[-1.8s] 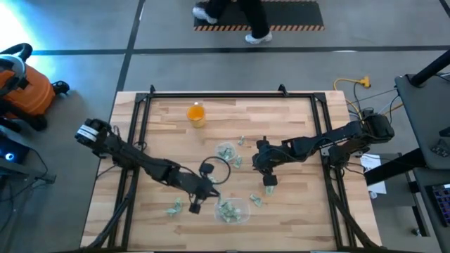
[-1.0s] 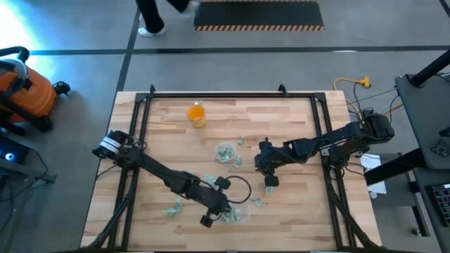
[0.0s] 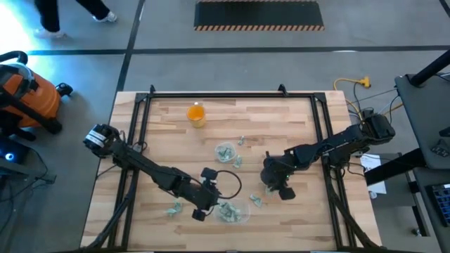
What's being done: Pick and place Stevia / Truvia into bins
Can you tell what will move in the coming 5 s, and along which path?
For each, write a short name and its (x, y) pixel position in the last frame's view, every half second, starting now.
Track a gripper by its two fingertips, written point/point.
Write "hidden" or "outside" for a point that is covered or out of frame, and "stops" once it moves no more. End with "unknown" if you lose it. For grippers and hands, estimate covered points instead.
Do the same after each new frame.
green sweetener packet: (269, 189) hidden hidden hidden hidden hidden hidden hidden hidden hidden (237, 212)
robot's left gripper: (221, 194)/(219, 202) (221, 192)/(219, 200) (221, 192)/(219, 200) (221, 192)/(219, 200) (220, 192)/(218, 200) (219, 192)/(217, 199) (211, 186)/(210, 194) (208, 185)/(208, 193) stops
robot's right gripper: (270, 191)/(269, 188) (270, 190)/(268, 187) (268, 190)/(266, 186) (269, 192)/(266, 185) (268, 191)/(266, 186) (265, 188)/(265, 188) (253, 190)/(253, 190) (245, 206)/(245, 206) (241, 209)/(241, 209) (242, 211)/(239, 207) (245, 209)/(241, 202)

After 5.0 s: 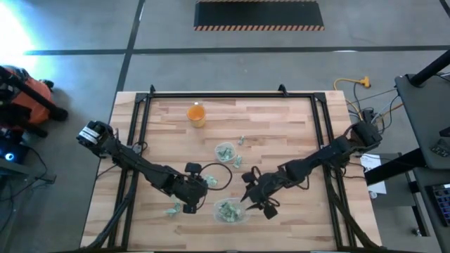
green sweetener packet: (210, 180) (210, 180) (210, 180) (212, 180) (212, 177) (219, 161) (222, 152) stops
robot's left gripper: (206, 186)/(205, 193) (205, 175)/(205, 182) (211, 172)/(210, 179) (211, 175)/(210, 181) (210, 176)/(210, 176) (216, 157)/(216, 157) (221, 146)/(221, 147) (222, 147)/(222, 148) (222, 144)/(223, 150) (215, 155)/(215, 162) (210, 166)/(210, 172)
robot's right gripper: (245, 209)/(241, 202) (249, 199)/(247, 194) (251, 199)/(249, 193) (252, 198)/(250, 194) (252, 197)/(251, 194) (253, 194)/(252, 192) (253, 194)/(252, 192) (253, 194)/(252, 192) (252, 177)/(252, 174) (248, 151)/(247, 148) (246, 143)/(245, 137)

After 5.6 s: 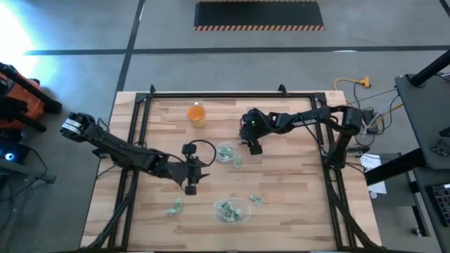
green sweetener packet: (241, 141) hidden hidden hidden hidden (224, 151) stops
robot's right gripper: (241, 144)/(240, 136) (242, 146)/(241, 140) (242, 141)/(242, 141) (235, 143)/(235, 143) (226, 151)/(226, 151) (224, 153)/(224, 152) (227, 155)/(224, 149) (238, 157)/(236, 152) (247, 160)/(245, 155) (242, 161)/(240, 155) (241, 159)/(240, 153)

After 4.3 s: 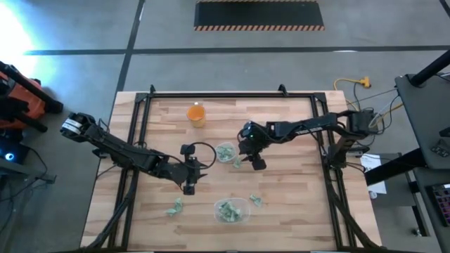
green sweetener packet: (238, 162) (238, 162) (238, 162) (237, 162) (236, 162) (243, 162) (245, 173) (243, 191) (241, 203) stops
robot's right gripper: (242, 161)/(240, 155) (241, 159)/(239, 152) (241, 160)/(240, 153) (240, 162)/(239, 155) (240, 162)/(239, 157) (243, 161)/(243, 161) (246, 173)/(246, 173) (239, 188)/(239, 188) (240, 205)/(240, 205) (238, 207)/(238, 206) (240, 205)/(237, 200)

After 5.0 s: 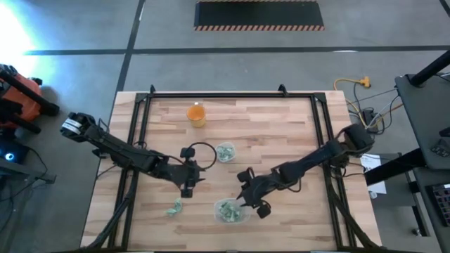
green sweetener packet: (178, 204) (178, 204) (178, 204) (178, 204) (178, 204) (178, 205) hidden hidden hidden (221, 152) hidden
robot's left gripper: (206, 171)/(205, 177) (195, 185)/(194, 192) (179, 203)/(179, 209) (175, 193)/(176, 199) (178, 197)/(179, 202) (178, 202)/(178, 207) (177, 206)/(177, 207) (186, 203)/(186, 204) (208, 172)/(208, 172) (220, 144)/(221, 145) (224, 147)/(224, 148)
robot's right gripper: (240, 205)/(237, 200) (250, 195)/(248, 191) (258, 192)/(256, 188) stops

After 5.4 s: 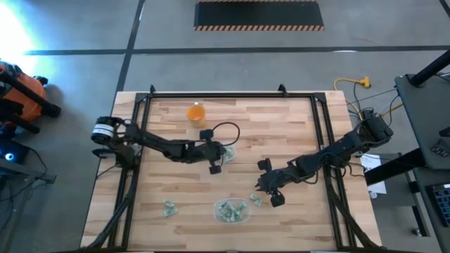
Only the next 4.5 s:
green sweetener packet: (256, 200) (256, 200) (256, 200) (256, 200) (256, 200) (256, 200) (256, 200) (257, 199) (257, 197) (262, 188)
robot's left gripper: (225, 148)/(225, 148) (226, 150)/(226, 150) (227, 146)/(228, 152) (220, 146)/(222, 153) (215, 153)/(217, 161) (211, 153)/(213, 161) (211, 153)/(213, 160) (211, 153)/(213, 160) (211, 153)/(212, 160) (207, 153)/(208, 160)
robot's right gripper: (256, 190)/(255, 187) (256, 190)/(256, 187) (257, 190)/(256, 187) (257, 190)/(256, 188) (256, 201)/(255, 197) (258, 203)/(257, 195) (258, 202)/(257, 194) (259, 201)/(259, 194) (260, 198)/(260, 198) (264, 190)/(264, 190)

